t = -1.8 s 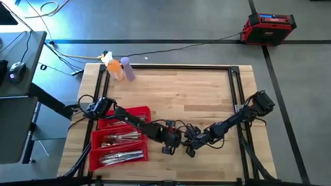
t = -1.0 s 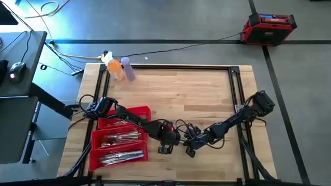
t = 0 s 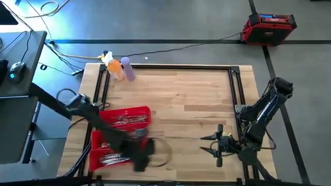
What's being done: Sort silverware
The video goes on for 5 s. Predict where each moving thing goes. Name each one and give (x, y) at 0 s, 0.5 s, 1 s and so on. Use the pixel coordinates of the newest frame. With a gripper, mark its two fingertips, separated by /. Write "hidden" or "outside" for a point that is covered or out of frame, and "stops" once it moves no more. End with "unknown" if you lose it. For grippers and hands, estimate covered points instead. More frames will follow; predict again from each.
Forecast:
silver table knife: (143, 149) (130, 154) (123, 156) (124, 156) (124, 156) (124, 157) (123, 157) (123, 156) (123, 156) (123, 155) (125, 153)
left gripper: (138, 150)/(139, 148) (124, 155)/(124, 153) (114, 160)/(113, 155) (108, 165)/(105, 157) (104, 173)/(101, 164) (104, 173)/(100, 164) (102, 170)/(97, 163) (101, 166)/(94, 161) (102, 165)/(96, 161) (113, 164)/(107, 161) (116, 168)/(113, 166)
right gripper: (199, 147)/(200, 138) (193, 144)/(194, 136) (182, 140)/(184, 133) (162, 132)/(165, 127) (146, 131)/(148, 126) (146, 136)/(147, 131) (151, 156)/(152, 151) (153, 162)/(153, 158) (151, 146)/(151, 143) (149, 136)/(150, 133) (160, 142)/(160, 139)

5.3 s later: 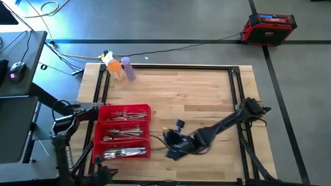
left gripper: (118, 171)/(117, 169) (134, 156)/(133, 154) (139, 126)/(139, 124) (129, 103)/(129, 101) (123, 102)/(123, 100) (124, 101)/(124, 100) (129, 104)/(129, 103) (130, 107)/(130, 106) stops
right gripper: (166, 146)/(166, 143) (186, 159)/(186, 157) (196, 142)/(196, 140) (197, 112)/(197, 110) (194, 98)/(194, 97) (199, 95)/(199, 94) (203, 95)/(203, 94) (203, 99)/(203, 97) (206, 104)/(206, 102) (208, 108)/(208, 107) (209, 110)/(209, 108)

